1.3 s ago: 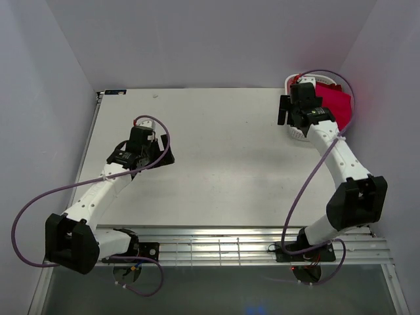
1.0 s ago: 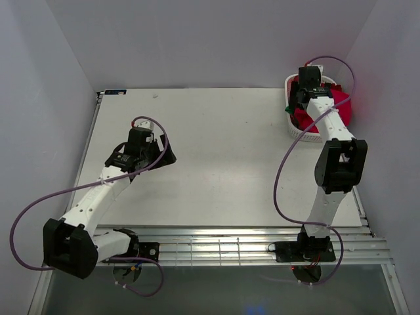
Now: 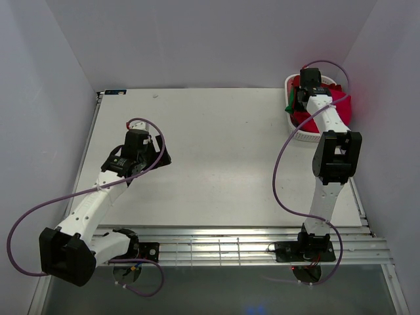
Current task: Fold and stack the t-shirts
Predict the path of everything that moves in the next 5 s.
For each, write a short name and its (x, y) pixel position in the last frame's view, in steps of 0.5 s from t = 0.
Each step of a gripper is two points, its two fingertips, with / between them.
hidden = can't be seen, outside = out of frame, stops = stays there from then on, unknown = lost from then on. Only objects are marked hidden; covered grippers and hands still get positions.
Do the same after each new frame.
crimson t-shirt: (323, 110) (292, 108) (262, 106) (237, 105) (238, 138) (240, 187) (240, 187) (241, 187) (240, 189) (215, 191) (224, 195)
robot's left gripper: (149, 163)/(169, 158) (149, 163)/(169, 158) (148, 165)/(168, 160) (149, 164)/(169, 159) (148, 166)/(167, 161) (155, 173)/(173, 168) (159, 188)/(176, 181) (157, 185)/(174, 178) (156, 186)/(173, 178) (150, 180)/(168, 171) (150, 173)/(168, 163)
robot's right gripper: (303, 110)/(304, 110) (296, 114)/(312, 114) (301, 115)/(301, 115) (229, 75)/(229, 75) (259, 152)/(259, 152) (253, 171)/(257, 169) (215, 203)/(220, 200) (214, 206)/(219, 202) (216, 202)/(216, 202) (191, 144)/(191, 144) (264, 172)/(264, 172)

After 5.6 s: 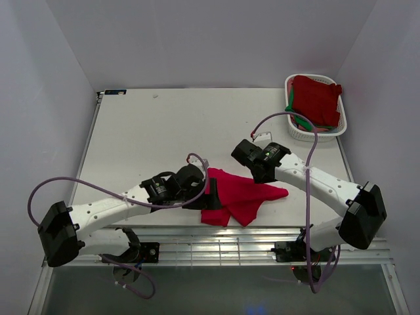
crimson t-shirt: (236, 196) (236, 196) (236, 196) (236, 196) (236, 195) (236, 187) (237, 202) (237, 202) (237, 202) (239, 203) (240, 172)
robot's left gripper: (202, 205)/(220, 206) (212, 212)/(231, 215) (206, 203)/(226, 206) (199, 208)/(219, 209) (195, 211)/(216, 212) (198, 184)/(221, 183) (197, 161)/(222, 159) (200, 197)/(223, 200) (206, 200)/(229, 203) (207, 200)/(230, 202) (214, 186)/(237, 187)
robot's right gripper: (265, 177)/(277, 175) (250, 193)/(258, 192) (236, 201)/(244, 199) (230, 212)/(238, 209) (231, 213)/(233, 212) (234, 176)/(234, 176) (230, 155)/(231, 155) (241, 204)/(249, 201) (241, 207)/(248, 204) (246, 201)/(246, 201) (227, 145)/(227, 145)

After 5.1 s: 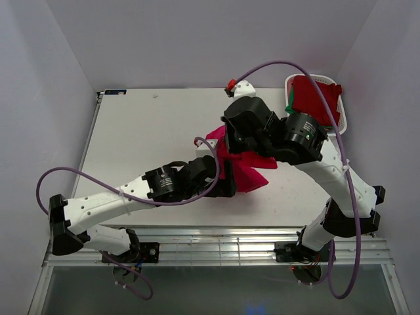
crimson t-shirt: (241, 161) (228, 173) (231, 171) (224, 183) (228, 185) (233, 186) (234, 186) (237, 166) (225, 129) (227, 154) (230, 179)
robot's left gripper: (214, 185)/(236, 187) (220, 178)/(242, 180) (175, 172)/(197, 165) (164, 164)/(186, 156) (197, 181)/(219, 180) (184, 173)/(205, 171) (184, 181)/(202, 180) (195, 163)/(195, 163) (194, 122)/(194, 122) (180, 169)/(200, 168) (193, 157)/(208, 158)
robot's right gripper: (225, 138)/(225, 138) (218, 142)/(218, 142) (234, 138)/(234, 138) (244, 161)/(244, 161) (258, 183)/(268, 181) (249, 168)/(259, 165) (250, 165)/(256, 163) (250, 144)/(250, 144) (261, 126)/(261, 126) (246, 180)/(256, 176) (242, 157)/(250, 155)

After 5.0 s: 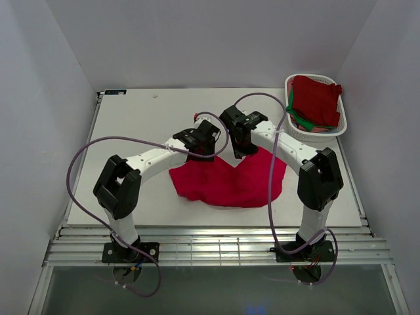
crimson t-shirt: (230, 180) (230, 180) (230, 180) (225, 171) (219, 157) (211, 142) (203, 147) (203, 148) (203, 148) (203, 145) (203, 136)
robot's left gripper: (193, 156)/(208, 157) (192, 150)/(204, 151) (196, 153)/(205, 154) (197, 158)/(197, 158) (174, 123)/(174, 123) (162, 147)/(162, 147) (158, 149)/(158, 149) (148, 160)/(165, 156) (158, 165)/(173, 162) (167, 166)/(167, 166) (155, 126)/(155, 126)
robot's right gripper: (242, 157)/(250, 155) (247, 153)/(254, 152) (252, 158)/(258, 157) (250, 156)/(250, 156) (252, 120)/(252, 120) (271, 147)/(271, 147) (235, 135)/(245, 134) (216, 132)/(226, 131) (223, 118)/(233, 118) (229, 123)/(229, 123) (245, 104)/(245, 104)

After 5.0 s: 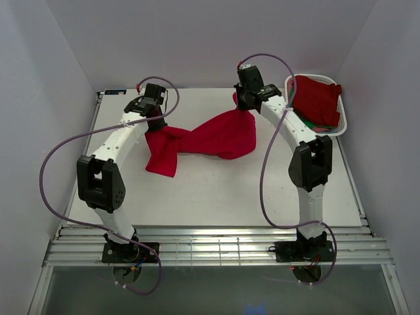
crimson t-shirt: (203, 136) (203, 135) (222, 174) (222, 174) (222, 174) (223, 174) (224, 175) (221, 165) (208, 153) (188, 167) (189, 170)
robot's left gripper: (156, 129)/(156, 129) (132, 122)/(132, 122) (130, 151)/(146, 145) (165, 167)/(176, 165) (162, 184)/(174, 182) (166, 184)/(177, 182) (170, 182)/(170, 182) (180, 98)/(180, 98) (148, 93)/(148, 93) (142, 136)/(142, 136) (146, 144)/(146, 144)
robot's right gripper: (244, 106)/(244, 106) (269, 109)/(269, 109) (272, 158)/(284, 158) (258, 157)/(267, 156) (253, 151)/(262, 151) (255, 153)/(264, 153) (256, 154)/(265, 154) (258, 154)/(267, 154) (258, 153)/(267, 153) (239, 148)/(249, 147) (225, 145)/(233, 144)

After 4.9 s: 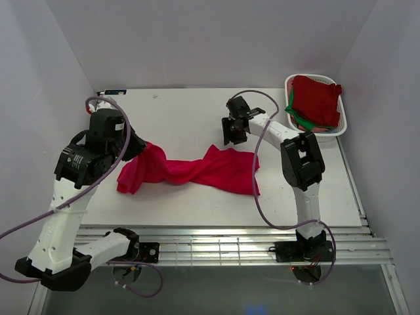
crimson t-shirt: (189, 170) (189, 171) (189, 172) (188, 173) (188, 173) (188, 161) (192, 120) (211, 152) (211, 142) (203, 145) (199, 147)
robot's left gripper: (146, 143)/(146, 143) (147, 145)/(147, 145) (147, 147)/(147, 147) (148, 151)/(148, 151) (148, 151)/(148, 151) (139, 141)/(139, 141) (117, 99)/(117, 99) (140, 131)/(140, 131) (132, 129)/(132, 129) (139, 139)/(139, 139) (142, 141)/(142, 141)
robot's right gripper: (226, 144)/(234, 143) (220, 157)/(228, 156) (215, 158)/(223, 157) (211, 154)/(219, 154) (211, 160)/(216, 160) (219, 143)/(219, 143) (262, 74)/(262, 74) (260, 120)/(260, 120) (253, 74)/(255, 74) (240, 151)/(251, 149) (239, 151)/(250, 150)

